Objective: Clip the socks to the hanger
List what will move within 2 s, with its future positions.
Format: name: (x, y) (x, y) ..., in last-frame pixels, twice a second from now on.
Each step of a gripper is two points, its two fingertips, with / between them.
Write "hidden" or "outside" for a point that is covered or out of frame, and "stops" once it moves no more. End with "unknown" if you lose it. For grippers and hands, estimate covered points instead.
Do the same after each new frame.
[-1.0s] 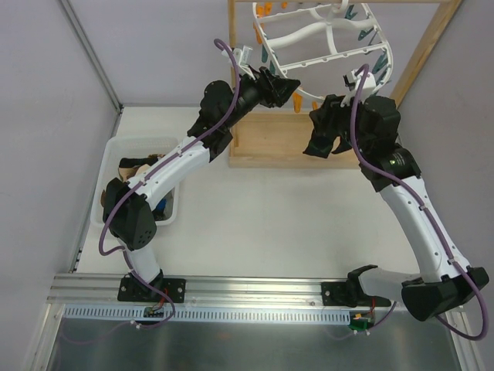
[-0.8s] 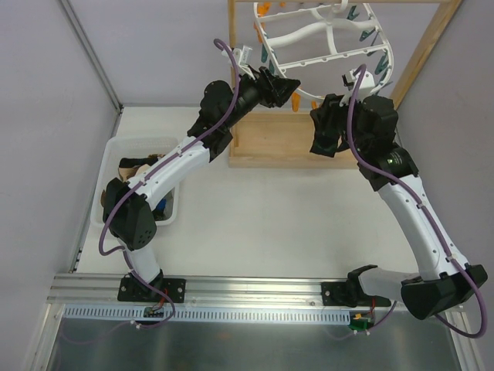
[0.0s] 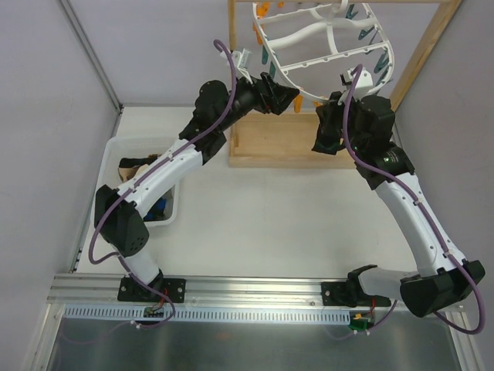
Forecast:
robot's left gripper: (279, 84)/(298, 90) (265, 102)/(283, 116) (278, 114)/(294, 124) (239, 135)/(258, 140) (183, 175)/(206, 173)
robot's right gripper: (318, 108)/(318, 108) (318, 113)/(320, 113) (317, 120)/(331, 117) (322, 147)/(352, 141) (329, 202)/(355, 202)

